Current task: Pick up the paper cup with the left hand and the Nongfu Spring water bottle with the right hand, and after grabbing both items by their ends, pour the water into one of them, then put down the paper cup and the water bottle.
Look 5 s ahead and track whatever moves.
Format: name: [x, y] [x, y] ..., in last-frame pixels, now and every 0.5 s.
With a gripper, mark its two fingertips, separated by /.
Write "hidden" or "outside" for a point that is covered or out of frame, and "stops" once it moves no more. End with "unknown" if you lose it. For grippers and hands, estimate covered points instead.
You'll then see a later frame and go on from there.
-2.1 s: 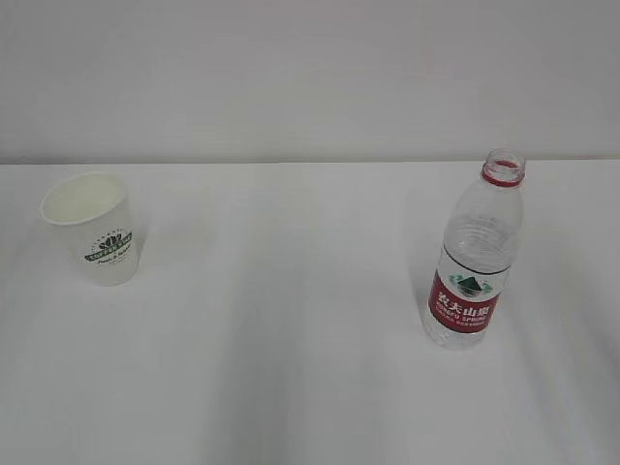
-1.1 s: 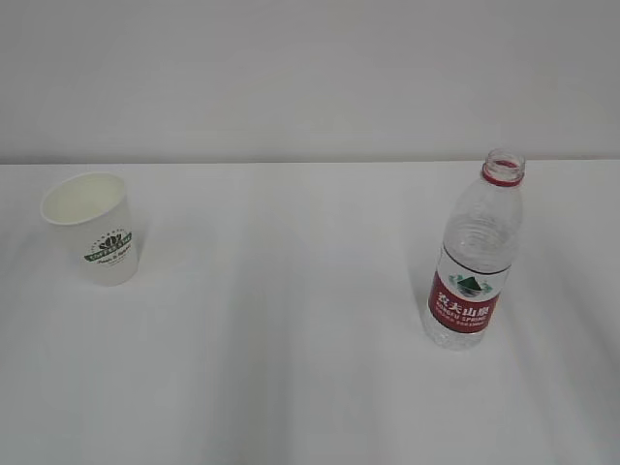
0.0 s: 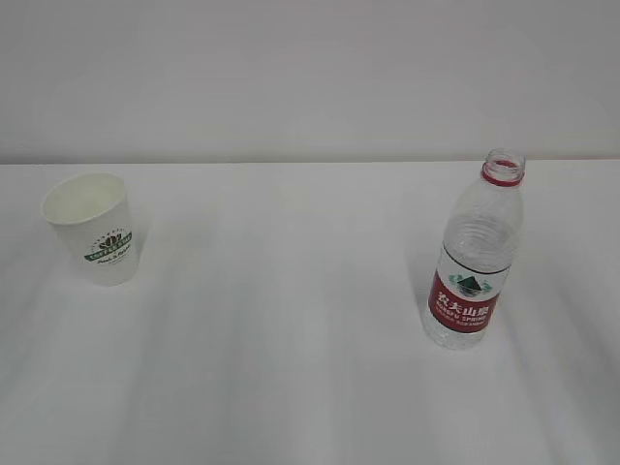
robot's left gripper: outside outside outside/[20, 179] outside/[26, 221] [13, 280]/[48, 284] [28, 284]/[61, 291] [31, 285]/[64, 293] [40, 288]/[72, 298] stops
robot's right gripper: outside outside [594, 199]/outside [584, 240]/outside [573, 269]/outside [537, 287]/[592, 276] [522, 322]/[574, 308] [514, 346]/[564, 329] [503, 347]/[551, 329] [502, 369]/[551, 354] [486, 346]/[540, 330]

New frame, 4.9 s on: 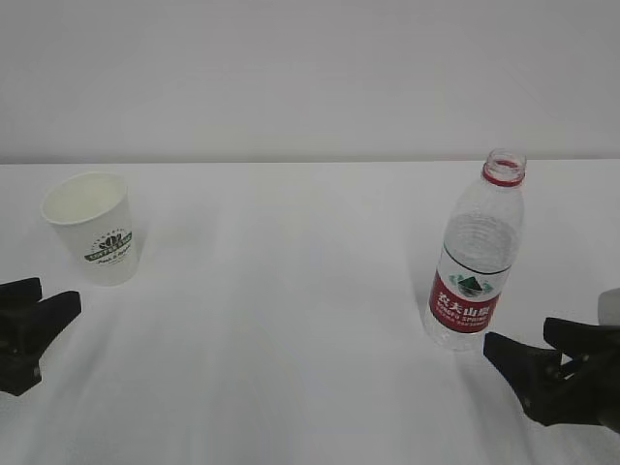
clear water bottle with red label: [475, 256] [475, 256] [475, 256] [475, 256] [475, 256] [475, 256] [476, 254] [480, 251] [480, 250] [480, 250] [499, 235]
robot's right gripper: [494, 350]/[544, 335] [481, 343]/[535, 328] [465, 315]/[516, 299] [449, 301]/[498, 282] [442, 301]/[490, 283] [434, 287]/[481, 270] [433, 281]/[477, 264] [439, 278]/[471, 266] [439, 278]/[470, 266] [439, 278]/[470, 266] [446, 265]/[478, 252]

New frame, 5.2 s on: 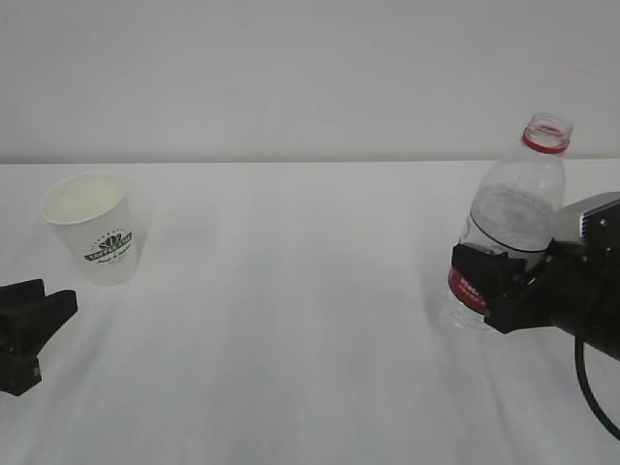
clear water bottle with red label: [508, 228] [547, 237] [565, 233] [558, 242] stops
robot's left gripper: [44, 289]/[70, 297] [44, 290]/[70, 298] [53, 294]/[78, 303] [34, 286]/[72, 297] [5, 301]/[60, 302] [23, 315]/[78, 317] [51, 273]/[101, 279] [47, 249]/[101, 253] [50, 269]/[100, 271] [57, 256]/[110, 258] [72, 244]/[122, 248]
robot's right gripper: [460, 258]/[494, 244] [489, 269]/[526, 253] [506, 269]/[545, 253] [501, 279]/[540, 261] stops

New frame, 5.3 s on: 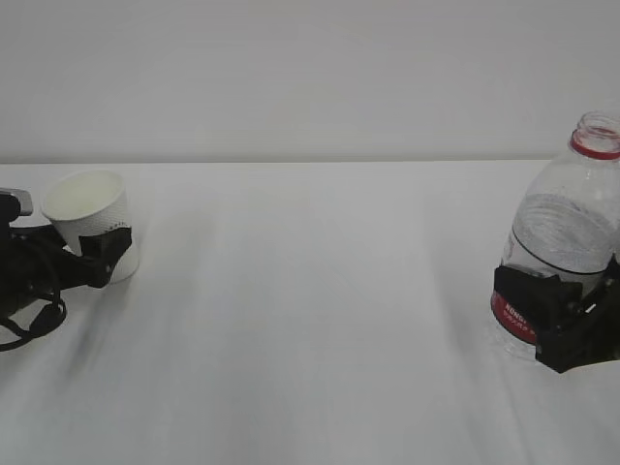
white paper cup: [96, 225] [98, 220] [99, 214] [100, 213] [99, 213] [97, 211] [99, 211] [112, 207] [132, 211] [179, 228] [238, 251]
robot's left gripper: [74, 230]/[125, 234] [77, 211]/[128, 215] [84, 234]/[133, 238] [84, 239]/[133, 242] [86, 226]/[134, 229] [82, 225]/[128, 227] [88, 225]/[130, 228] [101, 215]/[141, 222] [131, 219]/[166, 234] [173, 231]/[204, 253] [236, 252]/[263, 281]

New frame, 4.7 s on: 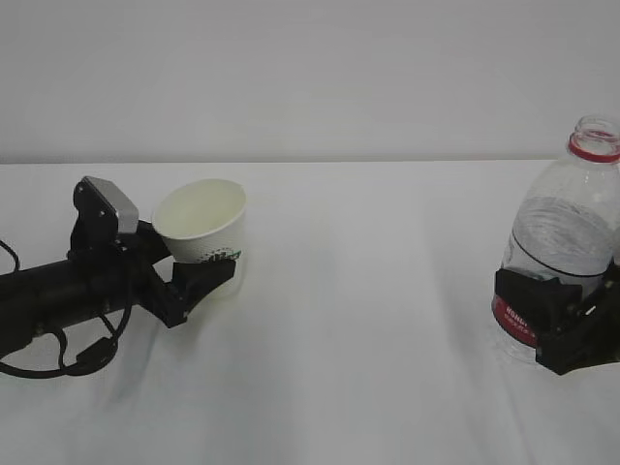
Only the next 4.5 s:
white paper cup: [203, 237] [253, 263] [291, 294] [330, 315] [358, 321] [390, 313] [415, 326] [428, 346] [428, 350] [429, 356]
clear water bottle with red label: [556, 245] [557, 251] [558, 259] [558, 256] [557, 251] [590, 242] [612, 245] [618, 252] [615, 253] [611, 254]
robot's left gripper: [202, 239]/[230, 264] [255, 263]/[281, 291] [286, 290]/[309, 323] [332, 326]/[355, 369] [355, 318]/[378, 365] [389, 297]/[414, 345] [417, 325]/[442, 380] [418, 341]/[442, 396] [415, 347]/[439, 401] [418, 350]/[441, 406]
robot's right gripper: [502, 283]/[540, 265] [505, 295]/[543, 277] [505, 297]/[543, 280] [505, 297]/[543, 280] [503, 288]/[541, 270] [520, 286]/[560, 269] [568, 278]/[614, 262] [570, 295]/[615, 272] [573, 299]/[616, 268] [575, 302]/[614, 265]

